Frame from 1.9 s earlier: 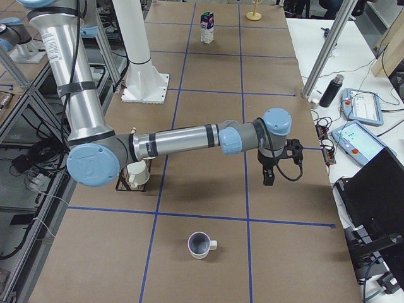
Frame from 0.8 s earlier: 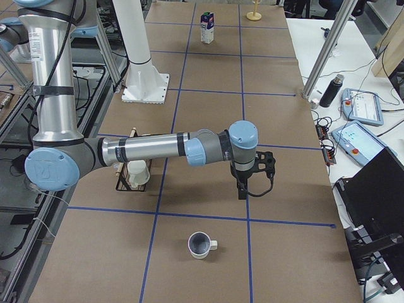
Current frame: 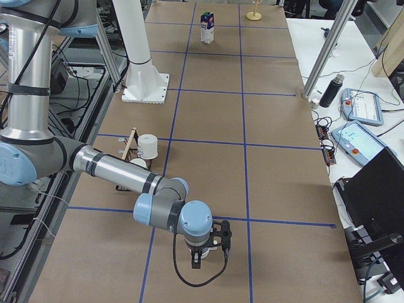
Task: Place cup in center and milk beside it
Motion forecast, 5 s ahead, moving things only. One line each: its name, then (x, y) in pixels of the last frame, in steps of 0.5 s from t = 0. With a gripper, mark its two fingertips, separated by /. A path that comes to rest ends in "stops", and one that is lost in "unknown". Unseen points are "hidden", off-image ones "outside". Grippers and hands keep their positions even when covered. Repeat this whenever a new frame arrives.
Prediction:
white mug with dark interior: (201, 246) hidden hidden hidden hidden hidden (241, 167) (245, 136) (251, 102) (255, 85) (256, 88)
robot's right gripper: (198, 234)/(198, 260) (193, 252)/(191, 279) (201, 250)/(197, 276) (201, 245)/(197, 270) (199, 248)/(197, 266) (207, 247)/(207, 248) (239, 179)/(239, 180) (247, 107)/(247, 108) (252, 86)/(252, 86) (251, 82)/(250, 83) (264, 70)/(260, 79)

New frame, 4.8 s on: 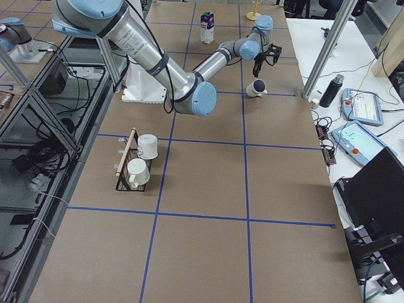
blue and white milk carton: (207, 28) (207, 28) (207, 28) (207, 28) (207, 28) (208, 29) (208, 30) (228, 39) (245, 50) (251, 65) (254, 71)
robot's left gripper: outside (229, 1)/(228, 5) (217, 5)/(214, 11) (212, 9)/(209, 15) (211, 13)/(207, 19) (212, 17)/(209, 23) (213, 21)/(211, 25) (226, 26)/(225, 29) (251, 42)/(252, 46) (256, 59)/(257, 63) (258, 52)/(260, 59)
robot's right gripper: (259, 71)/(256, 78) (267, 83)/(263, 98) (263, 112)/(259, 128) (252, 131)/(247, 148) (247, 138)/(244, 155) stops

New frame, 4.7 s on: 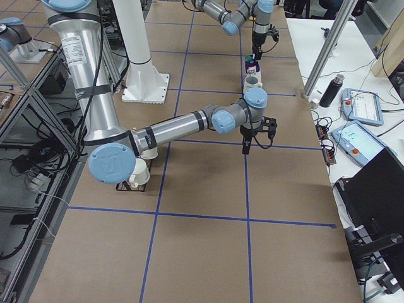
robot's left gripper: (255, 59)/(257, 65) (259, 42)/(262, 48) (244, 17)/(245, 21) outside/(238, 5) outside/(234, 1) outside outside outside outside/(227, 0) stops
robot's right gripper: (247, 137)/(245, 153) (247, 137)/(245, 154) (249, 138)/(247, 154) (254, 144)/(251, 162) (233, 164)/(230, 183) (224, 173)/(226, 193) (229, 161)/(233, 181) (228, 161)/(231, 180) (226, 155)/(230, 175) (224, 152)/(228, 171) (222, 154)/(226, 173)

